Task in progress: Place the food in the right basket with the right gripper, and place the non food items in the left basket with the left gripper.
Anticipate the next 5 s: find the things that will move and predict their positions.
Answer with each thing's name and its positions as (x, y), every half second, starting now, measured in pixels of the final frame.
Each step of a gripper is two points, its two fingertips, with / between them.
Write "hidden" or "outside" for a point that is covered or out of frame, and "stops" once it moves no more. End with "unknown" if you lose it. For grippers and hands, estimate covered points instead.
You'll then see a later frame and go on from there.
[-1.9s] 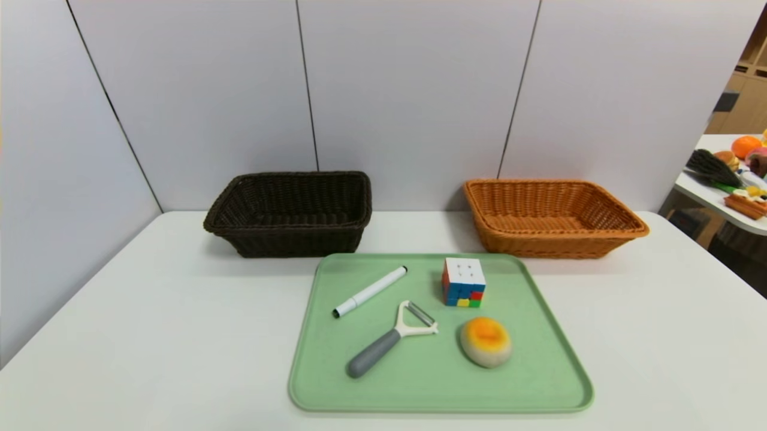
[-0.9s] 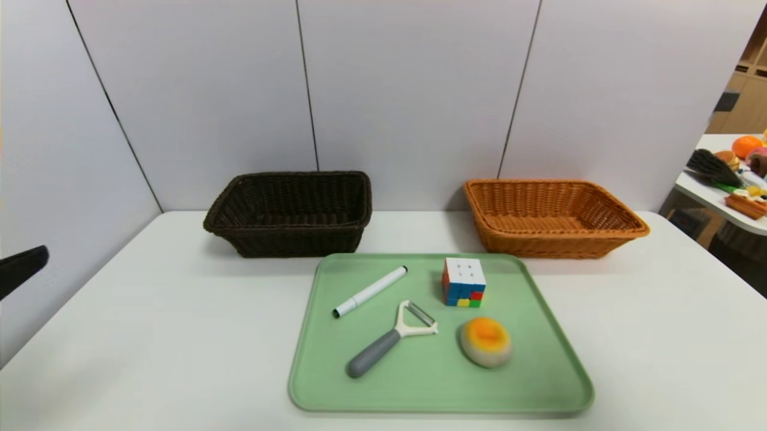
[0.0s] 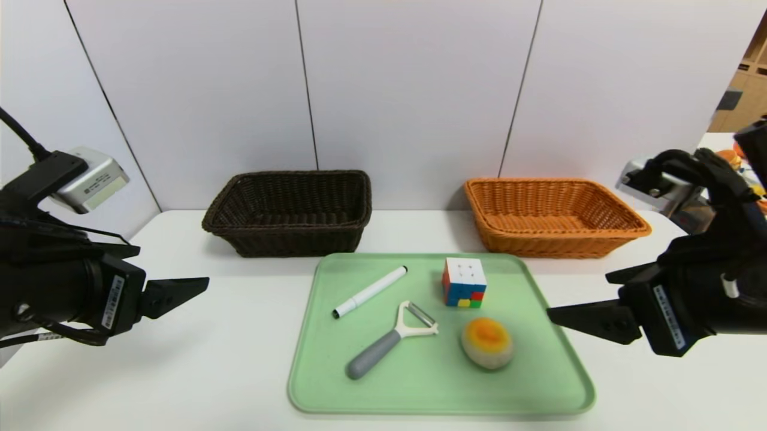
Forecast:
round bun with orange top: (485, 342) (485, 342) (485, 342) (485, 342) (485, 342) (485, 342) (485, 342) (485, 342) (488, 345) (492, 348) (502, 320)
robot's left gripper: (138, 254)/(204, 280) (152, 256)/(216, 279) (159, 258)/(222, 282) (161, 252)/(225, 276) (166, 247)/(228, 271) (171, 247)/(233, 270) (175, 247)/(236, 269) (180, 240)/(240, 262) (181, 236)/(242, 257) stops
robot's right gripper: (557, 316)/(612, 279) (517, 331)/(581, 305) (476, 328)/(542, 312) (467, 340)/(530, 323) (464, 342)/(527, 326) (455, 343)/(517, 328) (454, 345)/(515, 330) (456, 348)/(517, 333) (473, 345)/(502, 338) (493, 346)/(495, 345) (500, 330)/(501, 330)

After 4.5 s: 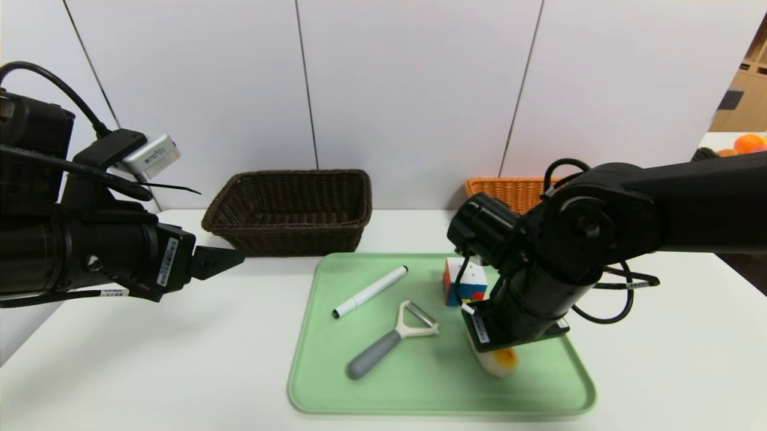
round bun with orange top: (493, 348) (503, 310) (526, 175) (568, 142) (559, 183) (559, 201) (558, 213) (556, 229) stops
robot's left gripper: (181, 233)/(242, 254) (181, 235)/(242, 256) (181, 238)/(242, 259) (181, 241)/(242, 262) (183, 245)/(243, 267) (185, 248)/(245, 269) (187, 249)/(245, 270) (186, 250)/(244, 270) (186, 249)/(245, 268) (177, 253)/(238, 271) (162, 262)/(225, 282)
robot's right gripper: (494, 346)/(495, 345) (499, 326)/(501, 326) (531, 169)/(533, 169) (571, 141)/(573, 141) (562, 180)/(564, 181) (563, 200)/(565, 200) (552, 203)/(570, 208) (542, 201)/(580, 212) (535, 184)/(581, 197) (522, 176)/(587, 177) (502, 236)/(581, 234)

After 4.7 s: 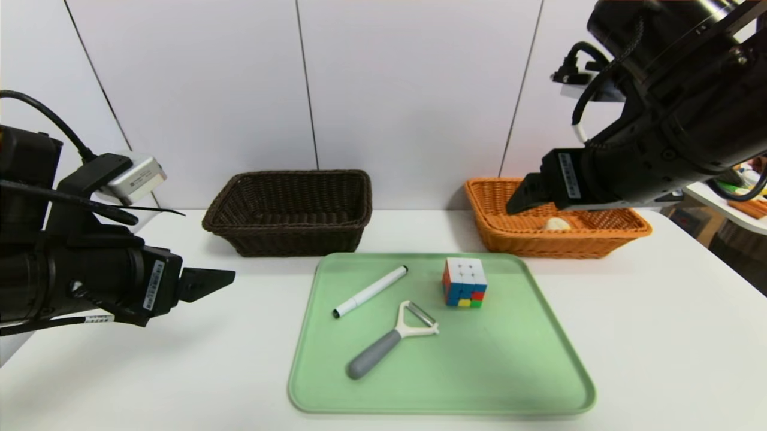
Rubik's cube: (464, 283) (464, 283) (464, 283) (464, 283) (464, 283) (464, 283) (464, 283) (461, 284) (460, 285) (440, 234) (417, 182)
robot's left gripper: (171, 255)/(232, 274) (156, 265)/(219, 286) stops
robot's right gripper: (517, 208)/(591, 203) (480, 252)/(558, 253) (444, 269)/(512, 270) (438, 275)/(501, 275) (437, 274)/(498, 276) (435, 276)/(494, 278) (436, 277)/(495, 280) (446, 279)/(480, 281) (445, 280)/(476, 282) (439, 259)/(472, 261) (405, 177)/(438, 181)

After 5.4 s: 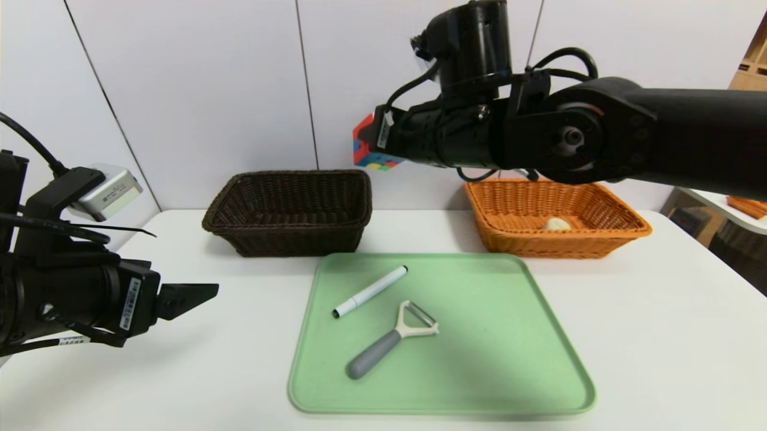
Rubik's cube: (379, 142) (356, 151) (340, 167) (331, 183) (331, 191) (329, 200) (325, 209) stops
robot's left gripper: (150, 268)/(214, 287) (149, 279)/(213, 299) (146, 296)/(210, 317) (146, 298)/(210, 319) (146, 297)/(210, 318) (146, 296)/(210, 317) (146, 292)/(210, 313) (159, 262)/(221, 286) (203, 239)/(261, 267) (248, 245)/(299, 278) (305, 244)/(349, 279)
robot's right gripper: (367, 136)/(399, 143) (345, 144)/(372, 151) (332, 157)/(357, 162) (321, 175)/(346, 179) (321, 186)/(346, 188) (316, 185)/(352, 189) (315, 177)/(359, 180) (347, 149)/(403, 146) (469, 181)/(531, 163) (573, 233)/(647, 215) (581, 230)/(658, 216)

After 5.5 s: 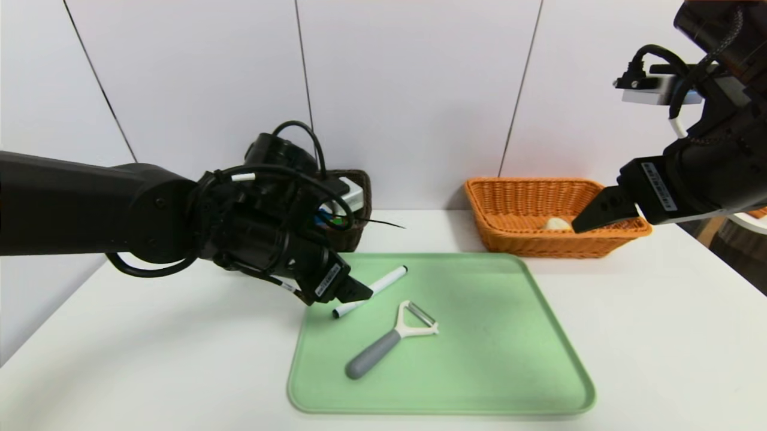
robot's left gripper: (331, 253)/(370, 290) (344, 262)/(380, 298) (350, 265)/(385, 300) (351, 269)/(386, 304) (351, 272)/(384, 307) (356, 271)/(390, 307) (356, 274)/(389, 310) (355, 274)/(389, 310) (355, 274)/(389, 309) (355, 276)/(389, 311) (362, 283)/(380, 302)

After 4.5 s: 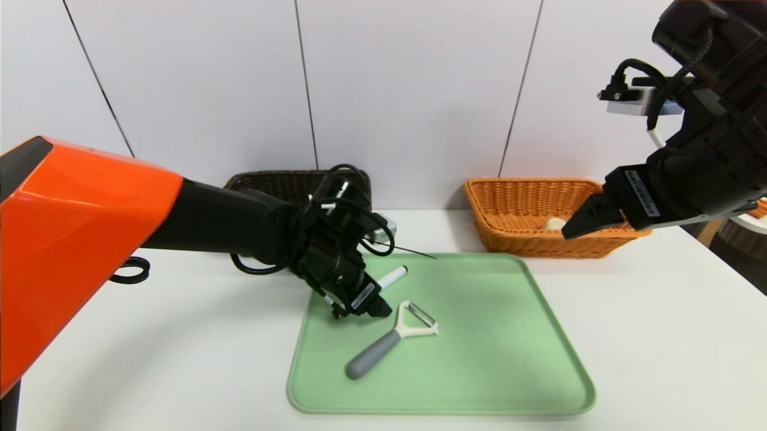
white marker pen: (370, 292) (370, 292) (369, 291) (378, 286) (371, 238) (336, 163) (284, 170) (276, 187) (276, 192) (274, 199) (274, 201)
robot's left gripper: (355, 276)/(389, 311) (363, 284)/(380, 301) (369, 290)/(372, 293) (378, 285)/(381, 288) (401, 247)/(405, 250) (330, 158)/(334, 160) (282, 171)/(285, 172) (277, 187)/(280, 188) (277, 191)/(280, 192) (275, 199)/(279, 200) (276, 202)/(279, 202)

